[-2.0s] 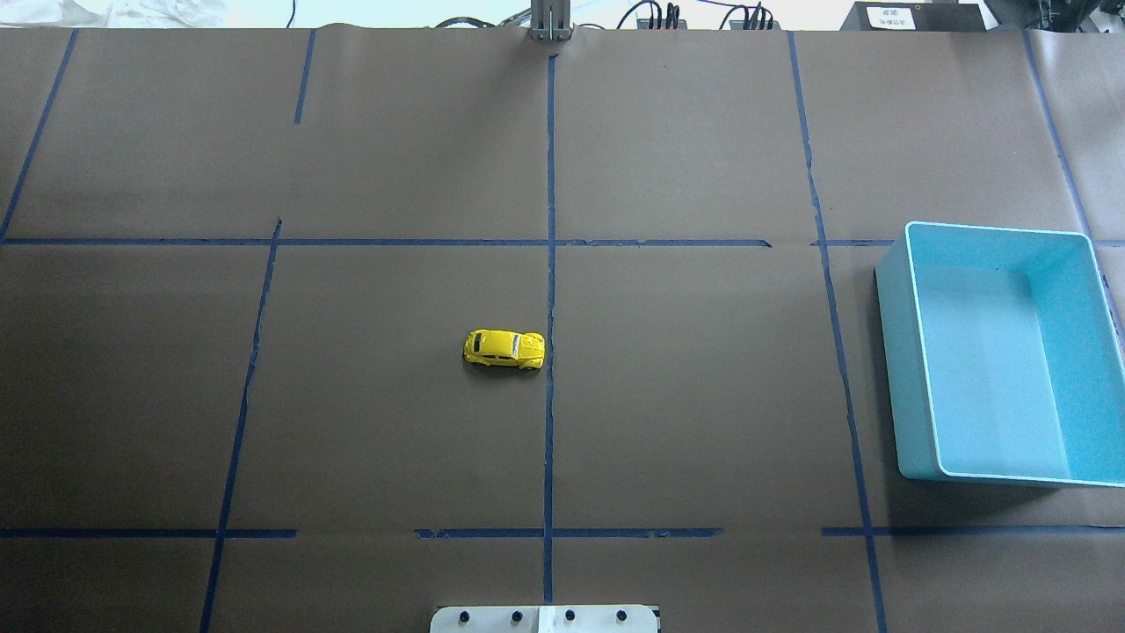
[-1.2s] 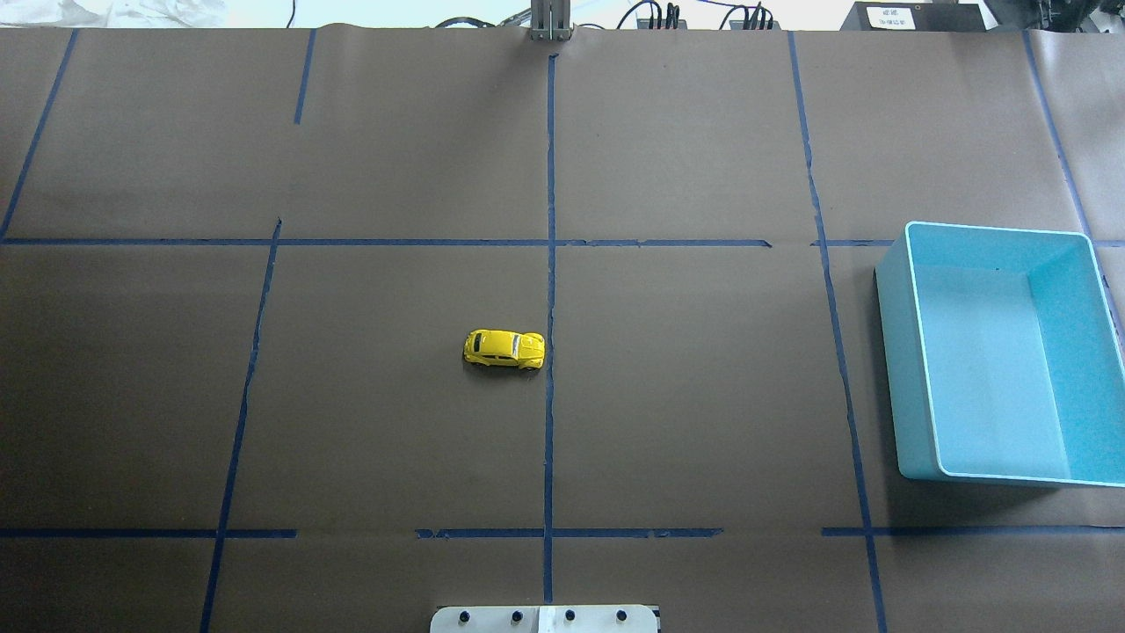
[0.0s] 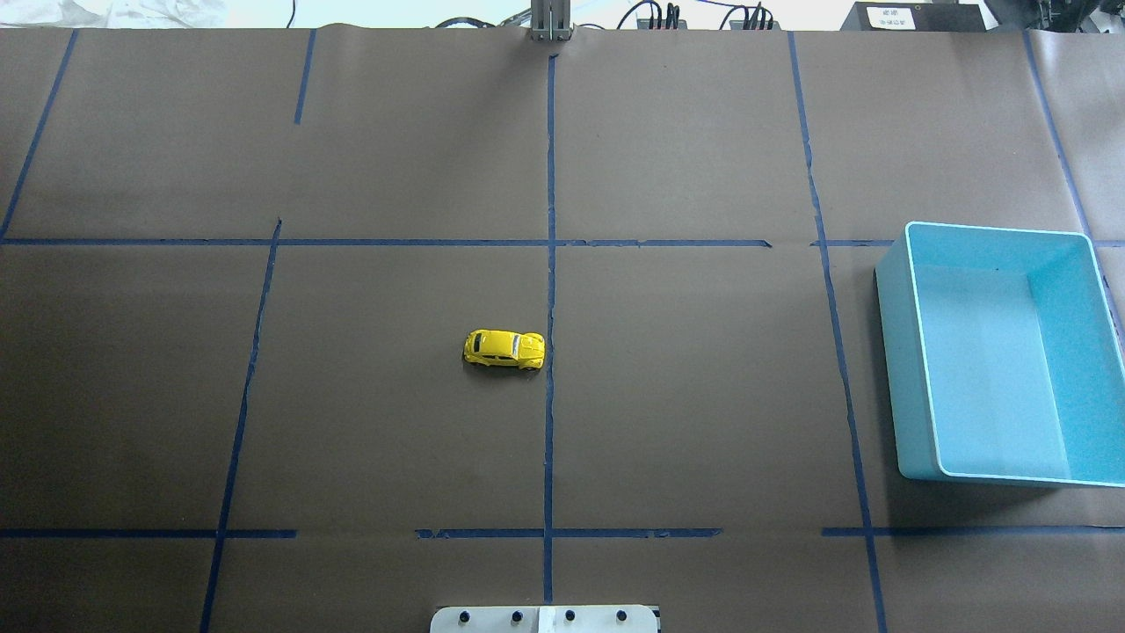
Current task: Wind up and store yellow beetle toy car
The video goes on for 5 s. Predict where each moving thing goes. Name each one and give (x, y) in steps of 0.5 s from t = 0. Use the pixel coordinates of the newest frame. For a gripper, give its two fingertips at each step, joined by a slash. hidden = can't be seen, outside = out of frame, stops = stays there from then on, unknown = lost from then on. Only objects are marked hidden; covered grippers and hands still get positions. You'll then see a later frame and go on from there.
robot's left gripper: outside outside (148, 175)/(187, 226) (312, 252)/(307, 323) (392, 266)/(378, 335) (466, 269)/(458, 334) (484, 293)/(478, 356) (486, 299)/(480, 360) (491, 305)/(485, 365) (502, 320)/(495, 379) (507, 328)/(500, 385)

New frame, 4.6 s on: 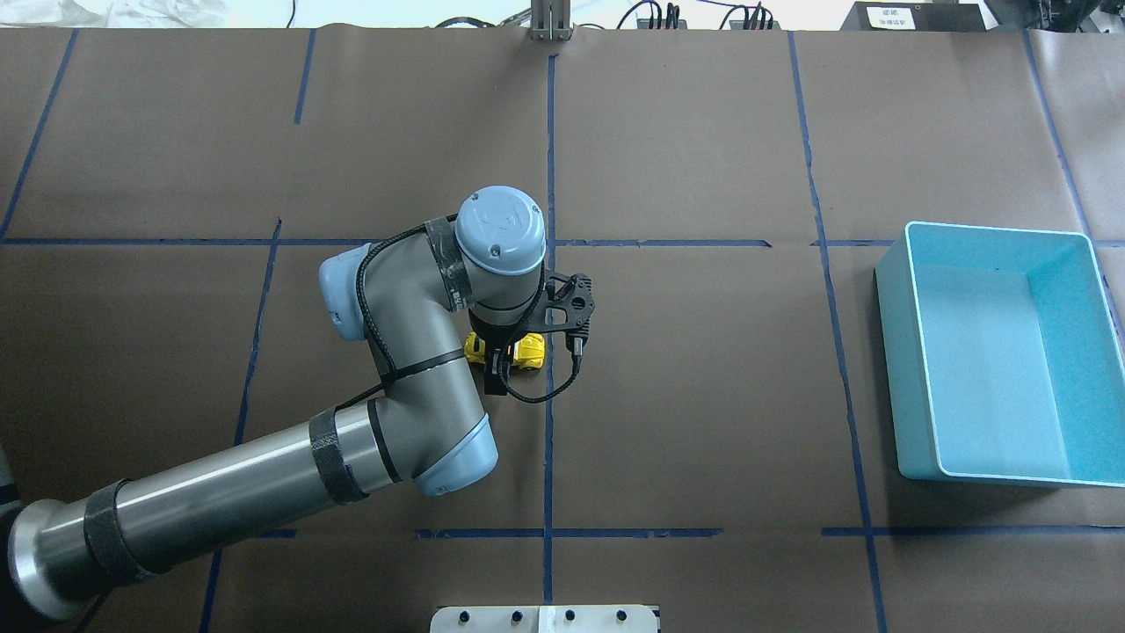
yellow beetle toy car: (504, 348) (502, 345) (500, 342) (487, 329) (494, 331) (503, 335) (511, 340) (486, 337) (455, 333) (428, 328) (442, 327)
robot's left gripper: (504, 322)/(497, 381) (507, 331)/(500, 384) (505, 339)/(500, 368) (488, 316)/(485, 346) (497, 311)/(493, 341) (514, 320)/(509, 350) (516, 327)/(511, 357) (508, 330)/(503, 359) (488, 328)/(482, 357) (425, 315)/(419, 344) (392, 294)/(381, 342)

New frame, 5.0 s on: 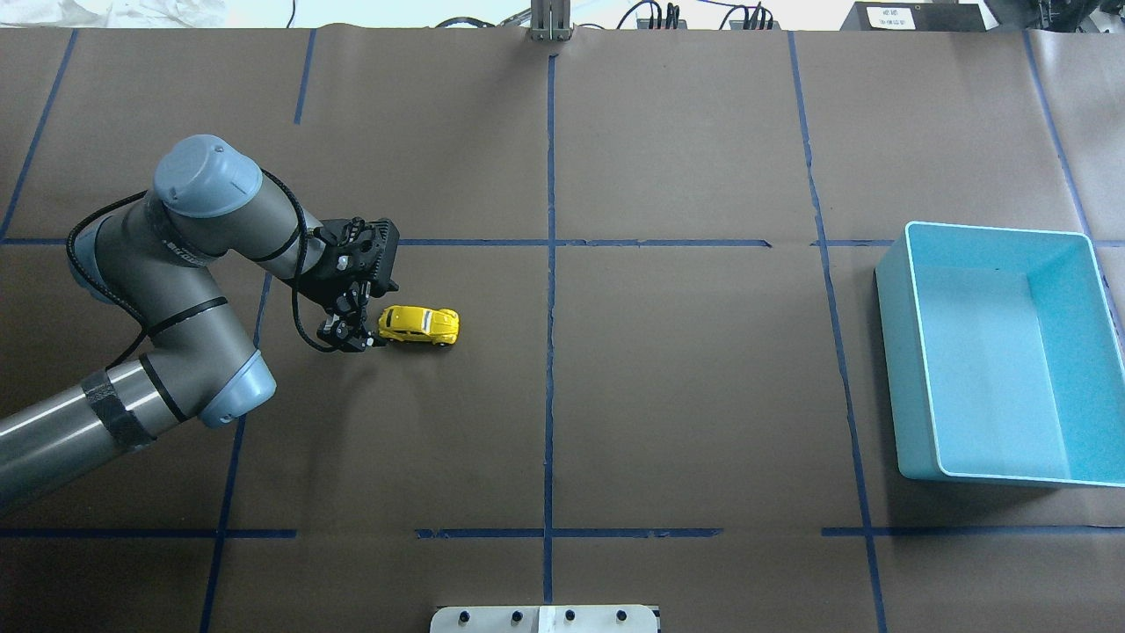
yellow beetle toy car: (418, 325) (659, 344) (830, 357) stops
robot's left gripper: (393, 297)/(383, 340) (388, 282)/(375, 341) (360, 259)/(351, 318) (270, 237)/(274, 295) (127, 201)/(161, 250) (22, 165)/(88, 193) outside outside outside outside outside
robot's right gripper: outside outside outside outside outside outside outside (1091, 237)/outside (915, 273)/(943, 228) (896, 306)/(904, 248) (898, 332)/(890, 266)

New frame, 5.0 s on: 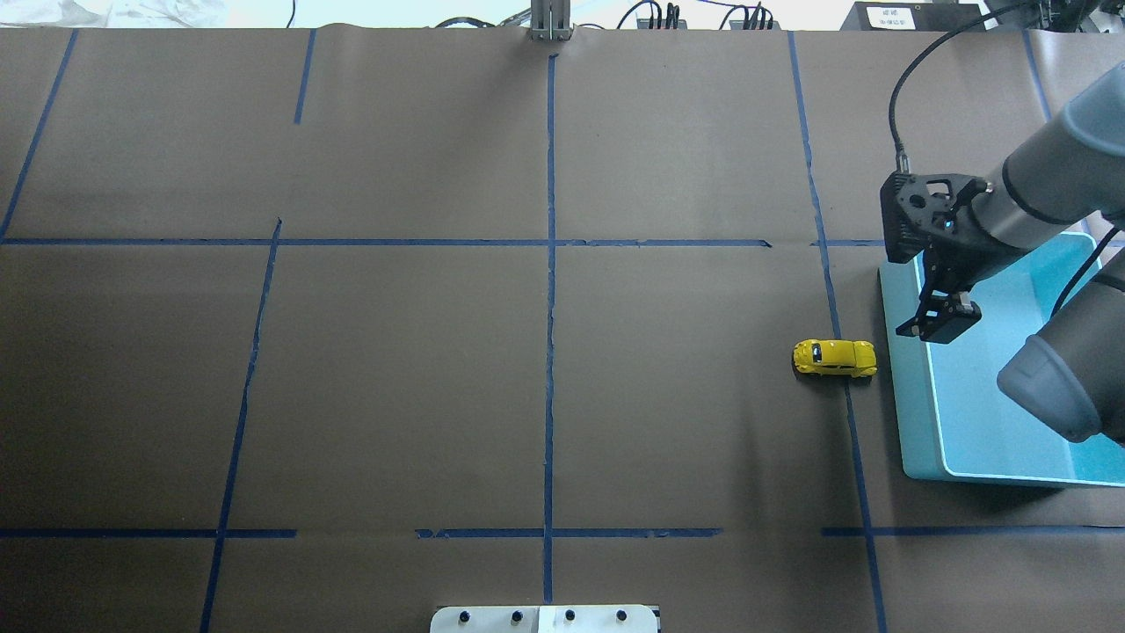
yellow beetle toy car: (833, 357) (833, 357) (833, 357) (833, 357) (833, 356) (832, 346) (834, 301) (878, 228) (973, 268) (1022, 318) (1019, 337)
robot's right gripper: (901, 329)/(894, 263) (873, 363)/(860, 298) (862, 380)/(848, 316) (851, 382)/(839, 321) (841, 386)/(829, 327) (838, 365)/(833, 335) (829, 315)/(826, 285) (879, 242)/(874, 209) (988, 291)/(979, 257) (1033, 336)/(1024, 302) (1030, 353)/(1021, 321)

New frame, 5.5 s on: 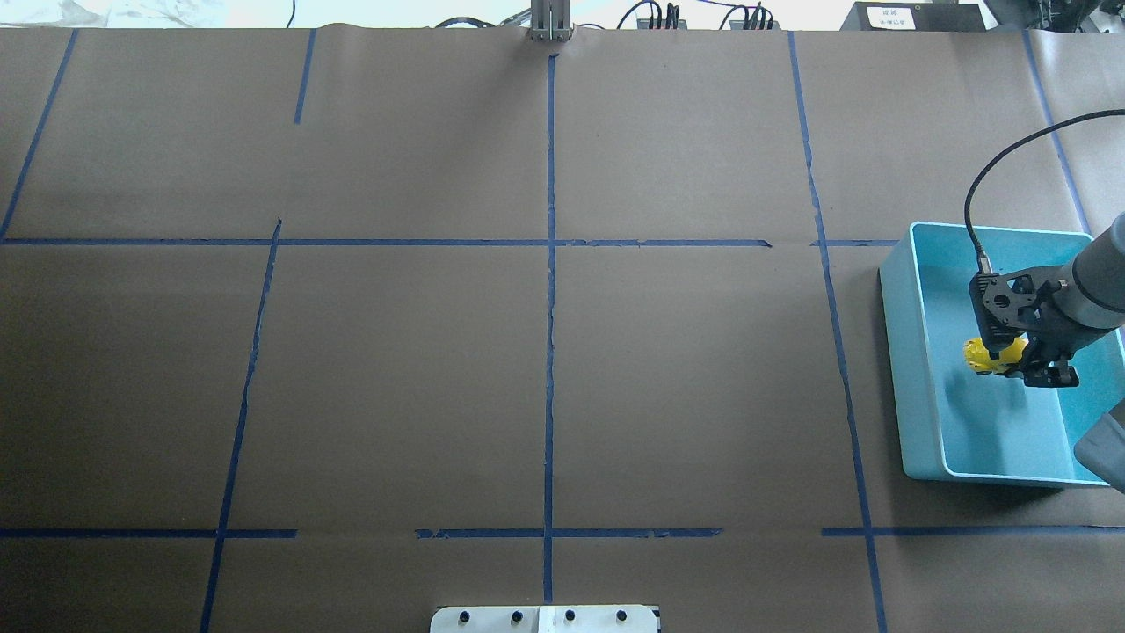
yellow beetle toy car: (1004, 355) (991, 365) stops
robot's right gripper: (1011, 371)/(1003, 340) (999, 383)/(989, 349) (998, 394)/(981, 335) (1014, 365)/(1008, 301) outside outside outside outside outside stops

